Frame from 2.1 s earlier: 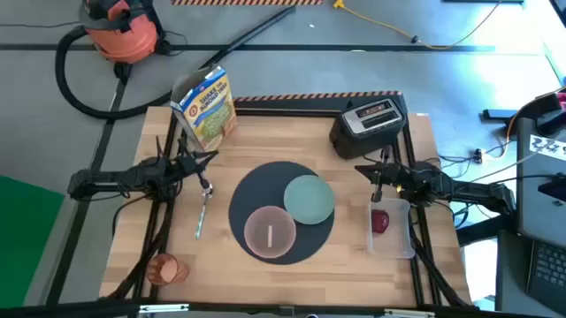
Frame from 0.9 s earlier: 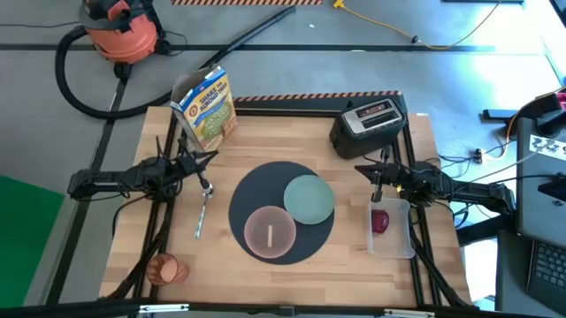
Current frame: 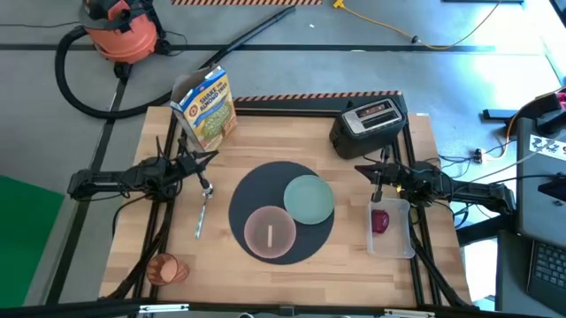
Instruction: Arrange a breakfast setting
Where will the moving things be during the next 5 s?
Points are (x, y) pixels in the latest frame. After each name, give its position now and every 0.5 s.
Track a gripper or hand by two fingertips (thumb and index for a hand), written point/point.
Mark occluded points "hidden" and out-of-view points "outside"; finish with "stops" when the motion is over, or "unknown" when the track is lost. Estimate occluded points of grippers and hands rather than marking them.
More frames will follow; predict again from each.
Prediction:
robot's left gripper: (219, 152)/(219, 152) (219, 152)/(219, 152) (220, 154)/(220, 154) (223, 164)/(223, 164) (217, 149)/(218, 154) (215, 132)/(220, 143) (205, 116)/(217, 129) (189, 121)/(204, 134) (175, 123)/(193, 134) (177, 126)/(195, 136) (178, 127)/(196, 135)
robot's right gripper: (355, 167)/(355, 167) (355, 167)/(355, 167) (355, 166)/(355, 166) (355, 168)/(355, 168) (356, 148)/(358, 142) (340, 134)/(353, 118) (336, 127)/(348, 113) (338, 122)/(350, 109) (338, 123)/(350, 110) (337, 125)/(349, 112) (335, 128)/(346, 114)

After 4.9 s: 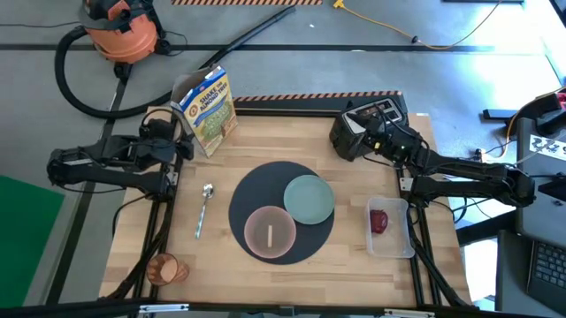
cereal box: (205, 110) (205, 110) (205, 110) (204, 109) (210, 108) (214, 106) (217, 104) (239, 117) (263, 141) stops
robot's left gripper: (176, 126)/(195, 134) (180, 132)/(199, 139) (183, 131)/(202, 136) (184, 129)/(202, 133) (194, 126)/(211, 131) (200, 120)/(216, 127) (207, 119)/(220, 125) (223, 125)/(231, 133) (237, 140)/(241, 153) (237, 135)/(241, 148) (235, 135)/(237, 150)
robot's right gripper: (336, 128)/(346, 114) (335, 129)/(346, 115) (335, 129)/(345, 115) (335, 129)/(345, 115) (335, 130)/(345, 116) (335, 130)/(345, 116) (333, 133)/(343, 118) (330, 140)/(336, 123) (297, 151)/(303, 134) (285, 156)/(291, 137) (283, 163)/(283, 141)

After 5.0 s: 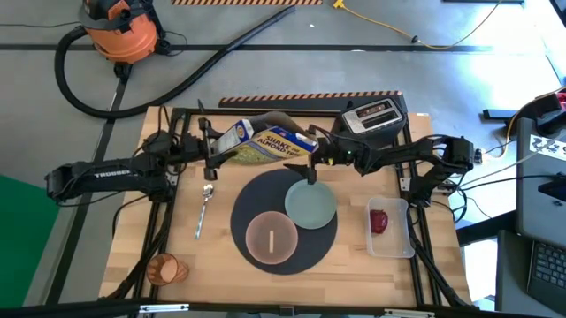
cereal box: (264, 140) (268, 145) (271, 149) (274, 153) (279, 155) (285, 158) (298, 163) (303, 174) (298, 181) (285, 177) (269, 165)
robot's left gripper: (235, 135)/(237, 150) (234, 133)/(236, 149) (240, 137)/(243, 153) (243, 151)/(244, 170) (245, 154)/(246, 173) (243, 151)/(246, 170) (241, 146)/(246, 165) (248, 159)/(251, 177) (250, 173)/(251, 193) (258, 175)/(259, 194) (256, 164)/(261, 183)
robot's right gripper: (283, 163)/(283, 141) (270, 161)/(270, 139) (272, 154)/(273, 144) (293, 154)/(293, 144) (300, 157)/(299, 148) (303, 157)/(302, 148) (316, 158)/(313, 150) (322, 170)/(318, 164) (319, 174)/(318, 165) (304, 178)/(304, 166) (295, 170)/(297, 157)

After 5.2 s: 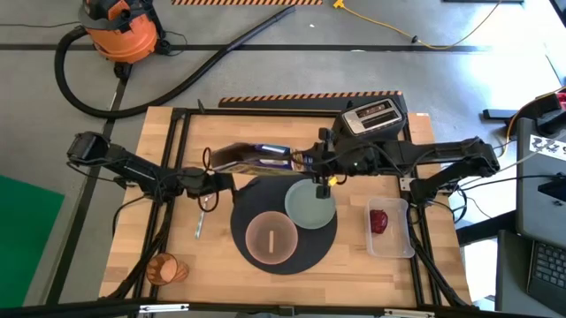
cereal box: (263, 160) (261, 162) (260, 162) (264, 159) (267, 155) (270, 151) (273, 147) (268, 138) (266, 135) (273, 142) (278, 147)
robot's left gripper: (255, 161)/(261, 180) (256, 162)/(261, 181) (256, 161)/(261, 179) (257, 165)/(261, 185) (254, 158)/(260, 176) (254, 156)/(260, 174) (253, 155)/(259, 170) (246, 146)/(254, 158) (250, 151)/(259, 163) (254, 156)/(262, 169) (256, 154)/(263, 168)
robot's right gripper: (295, 173)/(296, 159) (292, 175)/(292, 161) (293, 176)/(293, 163) (300, 169)/(300, 156) (294, 160)/(293, 149) (287, 163)/(286, 153) (289, 159)/(288, 146) (290, 138)/(299, 122) (293, 130)/(305, 118) (297, 142)/(301, 123) (282, 145)/(280, 129)

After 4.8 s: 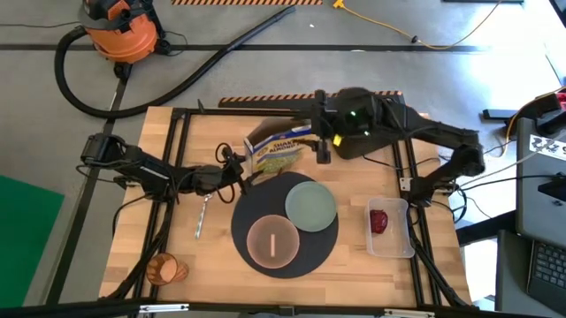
cereal box: (279, 148) (278, 146) (277, 145) (275, 139) (281, 137) (282, 140) (283, 142) (285, 143) (287, 142) stops
human hand: outside outside outside outside (345, 316)/(343, 307) (331, 315)/(332, 306) (318, 313)/(322, 305) (310, 313)/(316, 305) outside outside outside
robot's left gripper: (256, 156)/(263, 170) (257, 153)/(264, 167) (258, 152)/(264, 166) (253, 144)/(260, 159) (248, 147)/(256, 170) (248, 138)/(257, 158) (247, 136)/(257, 156) (247, 136)/(257, 156) (247, 136)/(257, 156) (248, 135)/(258, 154) (260, 150)/(267, 169)
robot's right gripper: (291, 141)/(291, 122) (277, 146)/(275, 133) (284, 138)/(284, 137) (288, 125)/(288, 125) (294, 120)/(294, 120) (285, 128)/(285, 128) (283, 135)/(283, 135) (290, 134)/(290, 134) (304, 127)/(297, 117) (309, 100)/(313, 85) (325, 154)/(332, 140)

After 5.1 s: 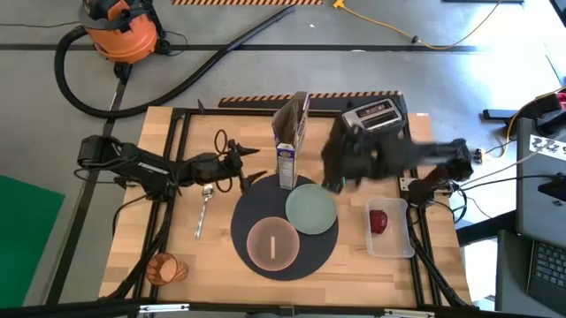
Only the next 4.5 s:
cereal box: (290, 140) (290, 140) (289, 140) (287, 139) (287, 139) (296, 136) (295, 131) (287, 124) (292, 145) (301, 173)
robot's left gripper: (260, 152)/(267, 172) (258, 150)/(266, 169) (259, 150)/(267, 169) (258, 149)/(267, 168) (259, 149)/(267, 168) (259, 150)/(267, 169) (259, 150)/(267, 169) (259, 150)/(267, 168) (262, 155)/(268, 175) (266, 172)/(263, 195)
robot's right gripper: (325, 159)/(333, 145) (301, 185)/(312, 176) (283, 185)/(302, 172) (276, 180)/(296, 169) (276, 168)/(298, 159) (283, 161)/(307, 156) (287, 152)/(303, 149) (289, 146)/(302, 142) (294, 160)/(300, 148) (315, 182)/(315, 168)

